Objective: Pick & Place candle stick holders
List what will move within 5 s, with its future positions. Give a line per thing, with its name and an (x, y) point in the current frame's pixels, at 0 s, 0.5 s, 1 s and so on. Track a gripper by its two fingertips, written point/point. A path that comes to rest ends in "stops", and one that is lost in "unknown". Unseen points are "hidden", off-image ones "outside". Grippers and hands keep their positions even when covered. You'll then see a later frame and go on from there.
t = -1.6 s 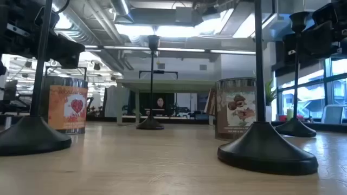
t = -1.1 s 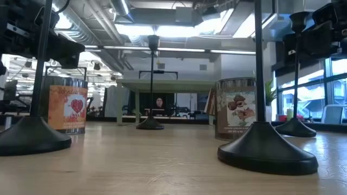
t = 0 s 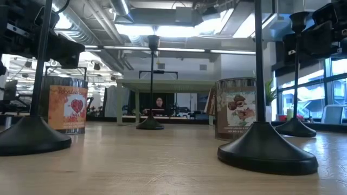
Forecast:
robot's left gripper: (83, 49)/(83, 49) (83, 49)/(83, 49) (83, 49)/(83, 49) (83, 49)/(83, 49) (83, 49)/(83, 49) (83, 49)/(83, 49) (83, 49)/(83, 49) (83, 49)/(83, 49) (87, 38)/(86, 38) (86, 31)/(86, 31) (90, 2)/outside
robot's right gripper: (283, 38)/(283, 38) (283, 38)/(283, 38) (283, 38)/(283, 38) (283, 38)/(283, 38) (283, 38)/(283, 38) (283, 35)/(283, 35) (285, 17)/(285, 17) (283, 7)/(283, 7) outside outside outside

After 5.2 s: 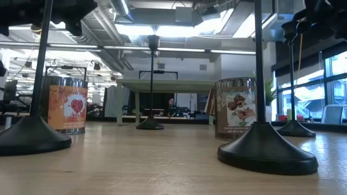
black candlestick holder: (152, 83) (152, 83) (152, 83) (152, 83) (151, 75) (149, 55) (147, 35) (146, 28) (147, 42) (147, 53) (145, 57)
robot's left gripper: (98, 5)/(95, 0) (118, 25)/(117, 20) (134, 51)/(135, 49) (149, 64)/(150, 62) (156, 65)/(157, 62) (156, 59)/(156, 59) (143, 0)/outside outside (148, 21)/(148, 20) (148, 46)/(148, 45) (148, 48)/(148, 48)
robot's right gripper: outside outside outside outside outside outside outside/(295, 3) outside outside outside/(294, 6) (305, 1)/(294, 8)

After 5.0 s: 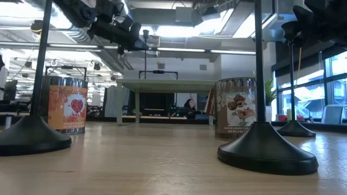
black candlestick holder: (294, 79) (294, 79) (294, 79) (294, 79) (294, 79) (294, 79) (294, 79) (293, 79) (283, 71) (259, 48) (235, 26)
robot's left gripper: (148, 48)/(148, 48) (147, 50)/(149, 49) (142, 38)/(144, 36) (138, 23)/(137, 19) (140, 11)/(138, 6) (140, 2)/outside outside outside (138, 9)/(135, 4) (136, 14)/(134, 10) (135, 16)/(133, 11)
robot's right gripper: (305, 1)/(294, 8) (305, 1)/(294, 8) (305, 0)/(294, 8) outside (321, 13)/(308, 23) (309, 64)/(301, 71) (295, 74)/(291, 79) (285, 67)/(281, 71) (280, 72)/(279, 73) (269, 45)/(268, 47) (243, 3)/(242, 5)

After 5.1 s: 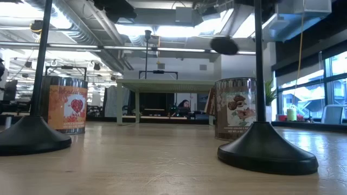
black candlestick holder: (230, 22) (218, 36) (205, 50) (203, 57) stops
black candlestick holder: (38, 72) (38, 72) (38, 72) (38, 72) (38, 72) (38, 72) (38, 72) (38, 72) (38, 72) (41, 70) (45, 69)
robot's left gripper: (135, 16)/(133, 11) (135, 16)/(133, 11) (135, 16)/(133, 11) (135, 16)/(133, 11) (135, 16)/(133, 11) (135, 16)/(133, 11) (131, 21)/(127, 16) (86, 7)/outside (47, 3)/outside outside outside
robot's right gripper: outside/(233, 1) (208, 17)/(209, 18) (201, 46)/(202, 46) (200, 54)/(201, 54) (201, 55)/(202, 56) (200, 55)/(203, 56) (209, 46)/(212, 48) (219, 42)/(220, 45) (217, 33)/(217, 37) (210, 24)/(210, 29) (210, 24)/(210, 29)

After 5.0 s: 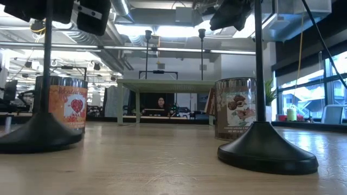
black candlestick holder: (45, 69) (96, 49) (148, 29) (169, 33) (167, 50) (164, 57) stops
robot's left gripper: outside outside outside (167, 19)/(168, 19) (167, 39)/(167, 39) (165, 47)/(165, 47) (164, 47)/(166, 47) (164, 47)/(166, 47) (166, 38)/(167, 37) (152, 18)/(152, 18) (151, 11)/(151, 11)
robot's right gripper: (210, 24)/(210, 29) (208, 23)/(210, 29) (208, 23)/(210, 29) (208, 23)/(210, 29) (208, 23)/(210, 29) (208, 23)/(210, 29) (208, 23)/(210, 29) (208, 23)/(210, 29) (212, 13)/(212, 21) outside/(256, 10) outside/(275, 23)

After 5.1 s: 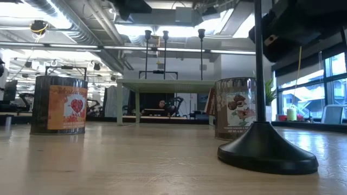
black candlestick holder: (263, 76) (263, 76) (250, 67) (187, 44) (163, 33) (172, 39) (182, 49) (183, 51) (183, 54) (184, 57) (186, 57)
robot's left gripper: (151, 11)/(151, 11) (152, 8)/(152, 8) (152, 8)/(152, 8) (152, 8)/(152, 8) (152, 9)/(152, 9) outside outside stops
robot's right gripper: (294, 9)/(270, 30) (258, 19)/(242, 36) (233, 32)/(231, 36) (189, 15)/(189, 18) (164, 14)/(165, 16) (173, 29)/(175, 30) (182, 44)/(183, 44) (184, 53)/(186, 53) (185, 56)/(187, 56) (184, 56)/(185, 57) (187, 59)/(188, 60)

